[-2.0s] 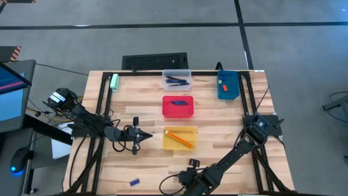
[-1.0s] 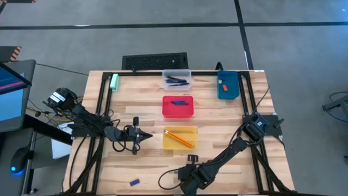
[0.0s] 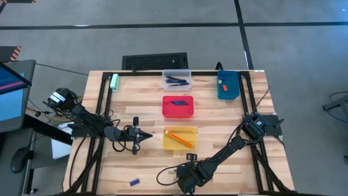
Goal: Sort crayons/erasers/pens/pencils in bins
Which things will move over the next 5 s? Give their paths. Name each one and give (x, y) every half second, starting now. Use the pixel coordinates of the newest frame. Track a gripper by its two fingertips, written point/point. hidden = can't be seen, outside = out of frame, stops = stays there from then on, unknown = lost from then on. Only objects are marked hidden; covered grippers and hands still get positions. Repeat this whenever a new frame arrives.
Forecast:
robot's right gripper: (184, 169)/(184, 167) (184, 168)/(184, 165) (183, 168)/(184, 164) (183, 168)/(184, 163) (183, 167)/(184, 163) (183, 167)/(184, 163) (183, 165)/(183, 163) (183, 165)/(183, 164) (186, 160)/(186, 159) (187, 153)/(187, 151) (178, 114)/(178, 113)

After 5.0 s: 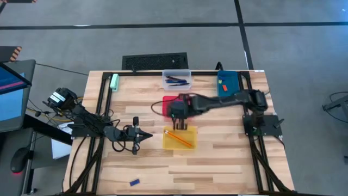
robot's left gripper: (153, 136)/(153, 136) (153, 136)/(153, 136) (153, 136)/(153, 136) (153, 138)/(153, 138) (155, 145)/(155, 145) (144, 152)/(144, 152) (134, 162)/(134, 162) (135, 175)/(136, 177) (133, 177)/(136, 186) (133, 177)/(135, 185) (132, 180)/(132, 182)
robot's right gripper: (178, 114)/(178, 113) (177, 107)/(177, 106) (176, 106)/(176, 103) (179, 110)/(179, 108) (180, 121)/(180, 121) (180, 136)/(180, 136) (176, 139)/(176, 139) (176, 136)/(176, 136) (177, 142)/(177, 142) stops

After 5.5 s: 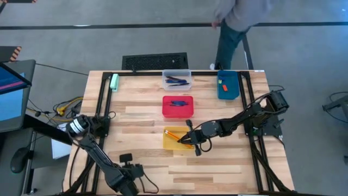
blue eraser: hidden hidden hidden (146, 164) (147, 165) hidden (146, 163) (149, 157) (159, 146) (169, 142) (173, 142)
robot's left gripper: (132, 172)/(132, 173) (138, 163)/(138, 165) (145, 158)/(145, 158) (143, 161)/(143, 162) (143, 162)/(143, 170) (143, 161)/(144, 167) (143, 163)/(143, 164) (146, 158)/(146, 159) (156, 145)/(157, 146) (164, 139)/(164, 139) (158, 143)/(158, 143)
robot's right gripper: (178, 142)/(178, 142) (178, 142)/(178, 142) (177, 145)/(176, 145) (177, 149)/(177, 148) (178, 148)/(178, 148) (178, 148)/(178, 148) (179, 148)/(179, 148) (180, 150)/(180, 150) (175, 143)/(176, 140) (172, 138)/(173, 132) (177, 140)/(178, 135)

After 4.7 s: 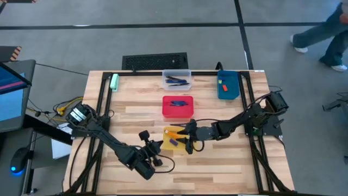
robot's left gripper: (163, 141)/(163, 141) (156, 146)/(156, 146) (150, 138)/(150, 138) (145, 123)/(145, 123) (142, 120)/(142, 120) stops
robot's right gripper: (175, 139)/(176, 133) (176, 141)/(176, 138) (170, 136)/(170, 135) (164, 127)/(164, 126) (172, 138)/(172, 138) (172, 143)/(172, 143) (170, 146)/(172, 142) (171, 148)/(175, 141) (173, 148)/(178, 141) (173, 145)/(177, 139) (174, 142)/(178, 137)

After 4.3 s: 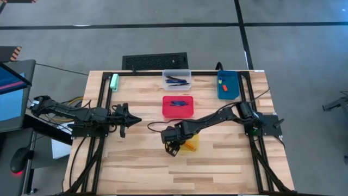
robot's right gripper: (174, 147)/(178, 141) (173, 143)/(177, 137) (174, 142)/(177, 138) (175, 139)/(175, 139) (173, 140)/(175, 137) (172, 142)/(176, 137) (172, 142)/(177, 137) (174, 142)/(179, 136) (172, 142)/(177, 136) (171, 149)/(176, 142) (173, 148)/(178, 141)

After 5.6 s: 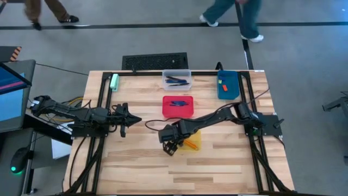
robot's right gripper: (172, 147)/(177, 140) (174, 140)/(178, 131) (175, 140)/(179, 132) (175, 141)/(179, 134) (175, 138)/(177, 136) (175, 140)/(177, 135) (175, 138)/(176, 137) (176, 140)/(177, 138) (174, 140)/(177, 135) (175, 138)/(176, 137) (175, 137)/(175, 136)

